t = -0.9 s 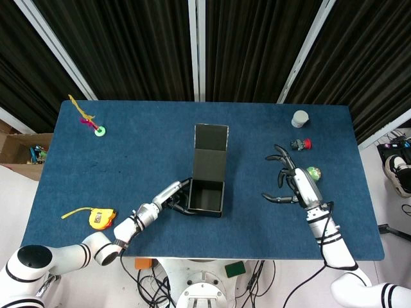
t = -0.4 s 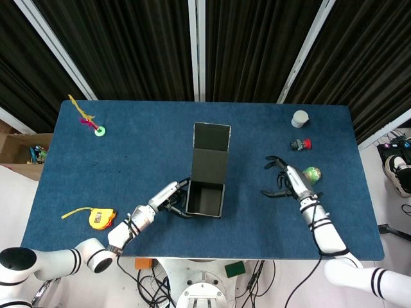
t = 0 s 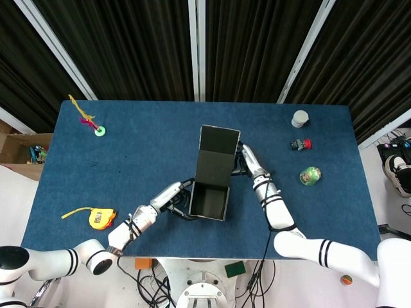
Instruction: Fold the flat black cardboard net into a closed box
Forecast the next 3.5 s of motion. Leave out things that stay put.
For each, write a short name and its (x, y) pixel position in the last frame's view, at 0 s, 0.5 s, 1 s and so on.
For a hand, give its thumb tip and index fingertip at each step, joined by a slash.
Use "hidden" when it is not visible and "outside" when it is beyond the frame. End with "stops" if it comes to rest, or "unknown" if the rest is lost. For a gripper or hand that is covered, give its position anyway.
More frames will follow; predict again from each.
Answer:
black cardboard box: (213, 173) (200, 192) (194, 194) (193, 192) (193, 192) (192, 190) (192, 187) (196, 189)
left robot hand: (195, 219)/(194, 180) (183, 207)/(190, 169) (177, 205)/(184, 166) (178, 207)/(180, 167) (161, 208)/(167, 166) (134, 197)/(138, 154) (127, 197)/(129, 152) (110, 193)/(109, 150)
right robot hand: (231, 173)/(236, 148) (197, 199)/(197, 165) (194, 202)/(191, 169) (197, 201)/(193, 169) (200, 201)/(194, 174) (202, 201)/(191, 181) (205, 198)/(193, 182) (216, 194)/(196, 176)

